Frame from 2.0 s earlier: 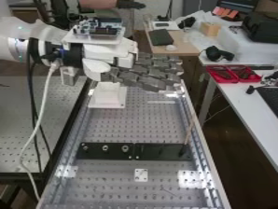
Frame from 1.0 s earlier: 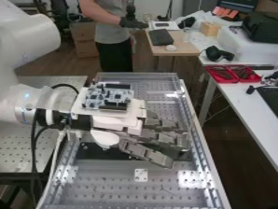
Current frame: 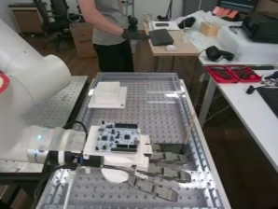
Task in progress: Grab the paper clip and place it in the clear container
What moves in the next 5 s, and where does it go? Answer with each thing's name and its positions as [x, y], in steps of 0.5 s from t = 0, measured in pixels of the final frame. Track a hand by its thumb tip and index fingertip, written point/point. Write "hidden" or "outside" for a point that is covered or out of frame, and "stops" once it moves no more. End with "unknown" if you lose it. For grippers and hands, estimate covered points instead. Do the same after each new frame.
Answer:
five-fingered robot hand: [159, 148]/[188, 159] [159, 149]/[187, 160] [158, 150]/[187, 162] [159, 153]/[187, 164] [160, 156]/[187, 166] [161, 158]/[187, 169] [160, 159]/[186, 171] [160, 160]/[185, 172] [161, 160]/[186, 172] stops
human hand in black glove on the left: [142, 34]/[150, 37] [142, 35]/[150, 39] [142, 37]/[150, 40] [142, 38]/[150, 42] [143, 40]/[151, 43] stops

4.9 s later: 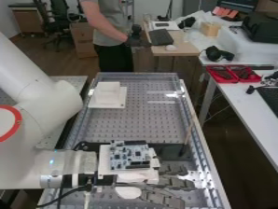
five-fingered robot hand: [162, 161]/[188, 171] [164, 160]/[189, 171] [164, 145]/[191, 155] [157, 97]/[181, 97] [162, 56]/[184, 59] [167, 46]/[185, 52] [169, 55]/[184, 61] [169, 67]/[182, 74] [169, 79]/[181, 86] [160, 67]/[177, 76] [151, 55]/[173, 67]
human hand in black glove on the left: [144, 41]/[152, 44] [144, 39]/[152, 42] [142, 28]/[151, 30] [140, 9]/[148, 11] [141, 5]/[149, 6] [143, 9]/[150, 11] [144, 13]/[151, 15] [144, 16]/[150, 19] [144, 19]/[150, 22] [141, 12]/[147, 15] [138, 5]/[144, 7]
bare human hand on the right: [136, 48]/[134, 53] [136, 48]/[134, 53] outside [136, 43]/[134, 49] outside outside outside outside [139, 39]/[138, 44] [144, 39]/[147, 41] [148, 39]/[156, 38]

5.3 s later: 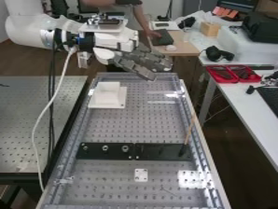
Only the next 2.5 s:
five-fingered robot hand: [146, 48]/[171, 61] [145, 45]/[171, 57] [143, 42]/[170, 53] [144, 41]/[171, 52] [145, 38]/[172, 48] [142, 40]/[169, 50]
bare human hand on the right: [151, 39]/[162, 36] [151, 39]/[162, 36] [151, 39]/[162, 36] [150, 39]/[162, 36] [150, 36]/[159, 33] [138, 31]/[136, 36]

